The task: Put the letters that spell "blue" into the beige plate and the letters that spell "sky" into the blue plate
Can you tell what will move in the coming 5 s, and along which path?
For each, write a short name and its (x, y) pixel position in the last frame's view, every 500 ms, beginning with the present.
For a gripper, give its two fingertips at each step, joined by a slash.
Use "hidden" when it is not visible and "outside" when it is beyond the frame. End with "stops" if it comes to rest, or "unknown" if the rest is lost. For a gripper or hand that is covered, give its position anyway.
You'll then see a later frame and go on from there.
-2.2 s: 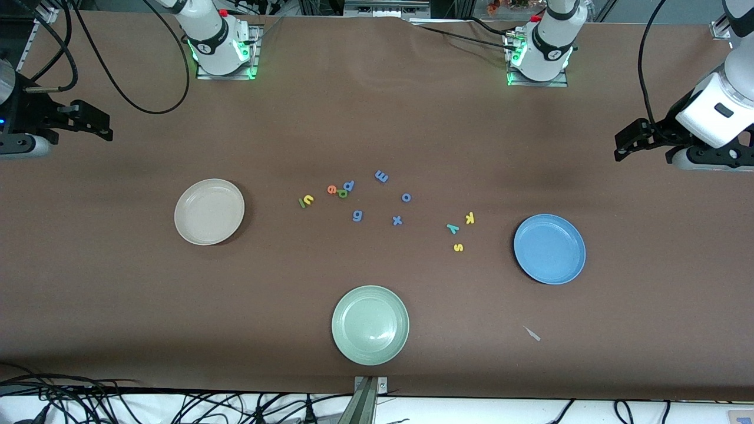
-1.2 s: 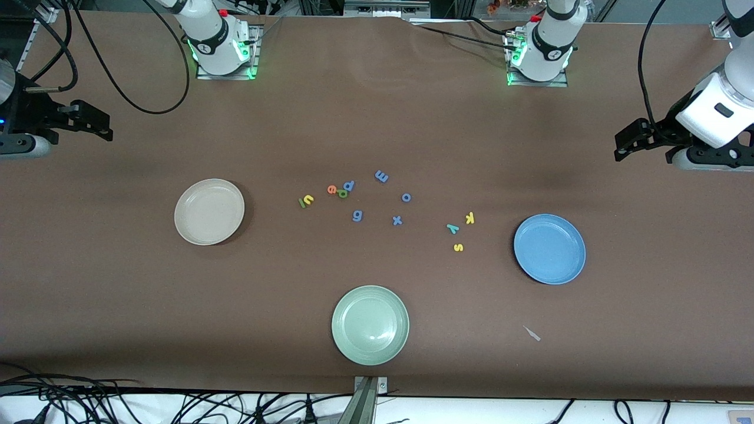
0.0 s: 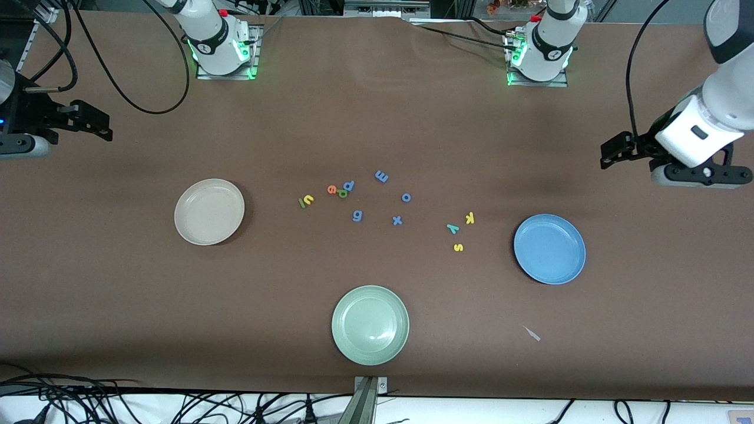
yellow letter k: (470, 218) (470, 218) (470, 218) (470, 218) (470, 218) hidden hidden hidden hidden (544, 245) hidden
robot's left gripper: (605, 163)/(649, 166) (570, 175)/(612, 175) (517, 209)/(556, 209) (493, 222)/(529, 218) (467, 211)/(500, 213) (461, 215)/(487, 217) (462, 215)/(480, 216) (467, 216)/(474, 216) (489, 219)/(497, 219) (543, 237)/(552, 238) (521, 241)/(552, 247)
robot's right gripper: (59, 139)/(109, 136) (60, 141)/(110, 138) (61, 141)/(110, 139) (81, 145)/(129, 141) (142, 175)/(185, 172) (230, 208)/(265, 212) (269, 202)/(299, 206) (274, 200)/(304, 203) (279, 206)/(308, 209) stops

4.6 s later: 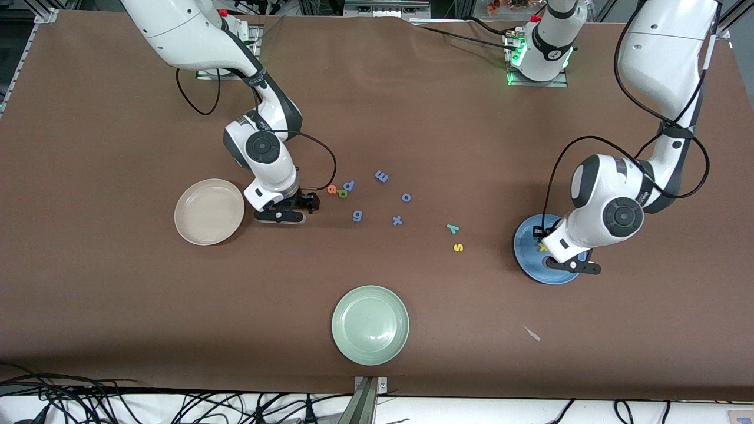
yellow letter s: (458, 247) (458, 247) (458, 247) (458, 247) (458, 247) hidden hidden hidden hidden hidden (536, 245)
robot's left gripper: (541, 238)/(553, 239) (517, 242)/(550, 247) (467, 245)/(497, 233) (461, 261)/(473, 233) (457, 259)/(461, 238) (454, 256)/(458, 239) (455, 251)/(456, 244) (478, 251)/(481, 244) (531, 244)/(536, 238) (514, 249)/(533, 228) (458, 237)/(476, 212)
robot's right gripper: (280, 210)/(309, 212) (280, 211)/(309, 212) (278, 206)/(307, 208) (280, 204)/(304, 206) (289, 206)/(296, 206) (290, 206)/(293, 206) (235, 211)/(238, 211) (194, 212)/(211, 210) (252, 196)/(275, 200) (291, 193)/(312, 200) (300, 193)/(318, 200)

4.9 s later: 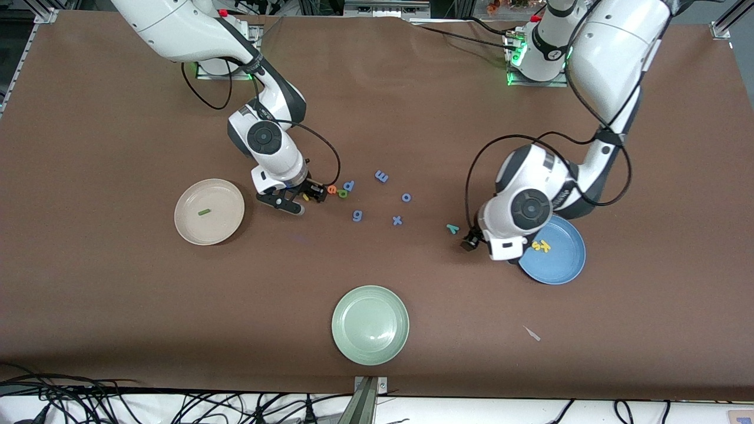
yellow letter u: (307, 196) (307, 196) hidden hidden hidden hidden (216, 199) stops
robot's left gripper: (467, 238)/(486, 212) (441, 235)/(458, 211) (444, 236)/(457, 216) (447, 235)/(456, 221) (453, 237)/(461, 224) (451, 237)/(459, 223) (451, 234)/(457, 225) (452, 234)/(456, 227) (489, 240)/(495, 234) (537, 250)/(548, 242) (534, 260)/(563, 242)
robot's right gripper: (299, 194)/(318, 200) (304, 194)/(315, 197) (302, 196)/(311, 199) (232, 201)/(242, 201) (202, 192)/(222, 191) (256, 187)/(279, 190) (306, 187)/(325, 197) (314, 185)/(330, 198) (320, 185)/(336, 197) stops

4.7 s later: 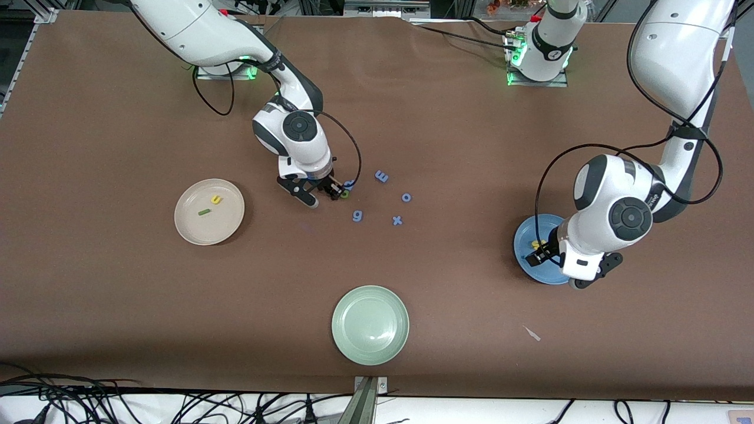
robot's left gripper: (531, 256)/(553, 241) (547, 259)/(582, 245) (593, 230)/(640, 229) (620, 188)/(667, 195) (620, 175)/(668, 181) (614, 170)/(661, 174) stops
robot's right gripper: (321, 189)/(333, 198) (322, 189)/(335, 199) (327, 190)/(335, 196) (324, 192)/(332, 197) (271, 203)/(280, 206) (204, 207)/(216, 207) (212, 201)/(234, 201) (275, 189)/(295, 196) (319, 187)/(341, 197) (323, 190)/(348, 201) (330, 188)/(351, 197)

